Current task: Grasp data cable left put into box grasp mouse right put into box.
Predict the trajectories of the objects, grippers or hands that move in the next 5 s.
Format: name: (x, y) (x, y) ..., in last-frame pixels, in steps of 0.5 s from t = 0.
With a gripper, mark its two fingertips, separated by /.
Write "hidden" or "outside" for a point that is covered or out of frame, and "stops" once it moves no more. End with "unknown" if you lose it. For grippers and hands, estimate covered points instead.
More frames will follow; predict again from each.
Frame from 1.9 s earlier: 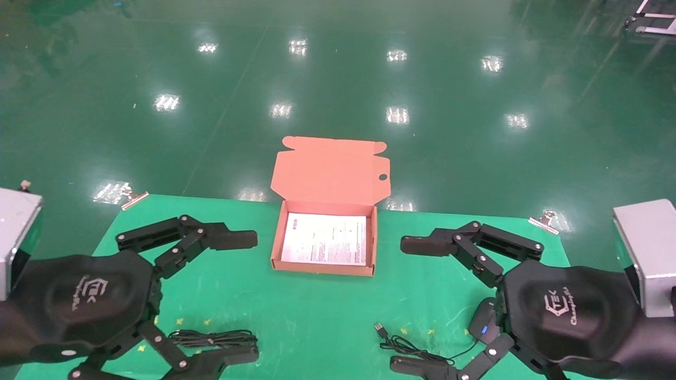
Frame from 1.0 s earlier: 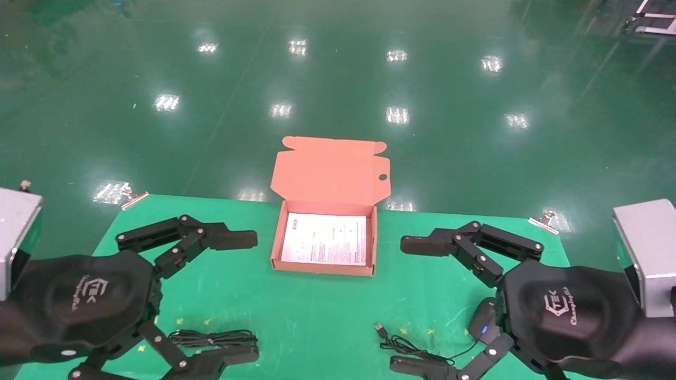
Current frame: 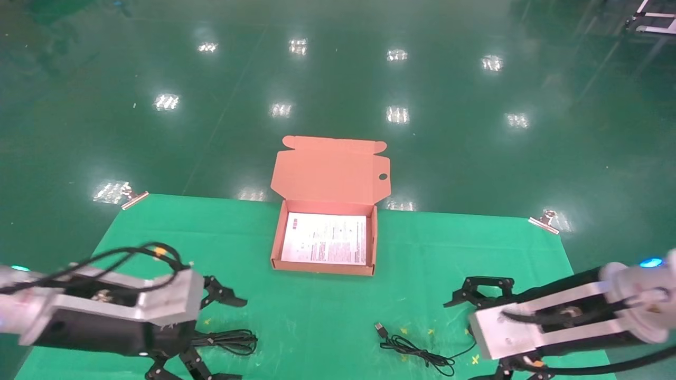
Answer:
black coiled data cable: (212, 341) (212, 341) (212, 341) (212, 341) (212, 341) (212, 341) (213, 341) (215, 324) (215, 231) (234, 155) (251, 122)
black wired mouse: (487, 321) (487, 321) (487, 321) (487, 321) (487, 321) (487, 321) (487, 321) (477, 304) (429, 220) (384, 147) (345, 116)
robot's left gripper: (234, 373)/(241, 315) (211, 366)/(219, 317) (206, 368)/(213, 322) (210, 367)/(211, 325) (210, 371)/(209, 330) (211, 367)/(211, 333) (213, 360)/(213, 341) (210, 340)/(210, 333) (204, 231)/(204, 225) (233, 151)/(232, 145) (235, 139)/(233, 133)
robot's right gripper: (469, 379)/(448, 323) (469, 373)/(450, 325) outside/(443, 337) outside/(435, 338) (436, 378)/(427, 335) (434, 374)/(427, 339) (431, 366)/(428, 348) (433, 341)/(433, 336) (425, 190)/(425, 187) (359, 71)/(359, 68) (335, 63)/(336, 60)

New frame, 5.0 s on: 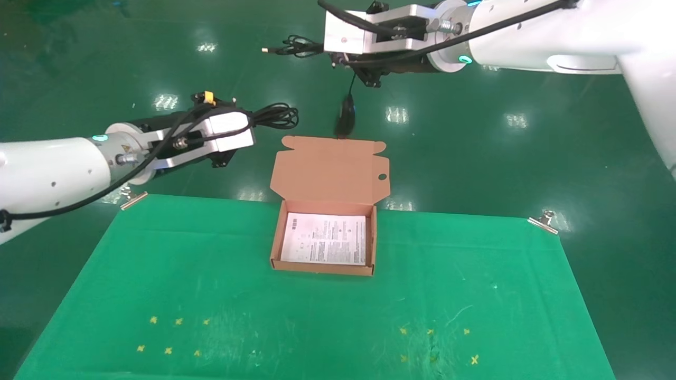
black coiled data cable: (251, 122) (198, 161) (191, 168) (191, 168) (191, 168) (208, 174) (263, 196) (317, 217) (336, 228) (332, 232) (330, 234)
black wired mouse: (345, 116) (359, 190) (334, 221) (300, 243) (314, 249) stops
robot's left gripper: (235, 139)/(233, 133) (193, 169)/(192, 164) (181, 177)/(180, 171) (181, 177)/(180, 171) (181, 177)/(180, 171) (205, 187)/(204, 181) (269, 213)/(269, 208) (321, 223)/(321, 219) (323, 227)/(323, 221) (315, 200)/(315, 186) (294, 178)/(288, 148)
robot's right gripper: (335, 63)/(336, 60) (332, 134)/(332, 131) (311, 187)/(311, 184) (303, 211)/(304, 209) (330, 231)/(330, 228) (340, 230)/(341, 226) (381, 210)/(385, 194) (432, 212)/(442, 177) (446, 220)/(457, 177) (451, 200)/(462, 155) (456, 189)/(462, 141)

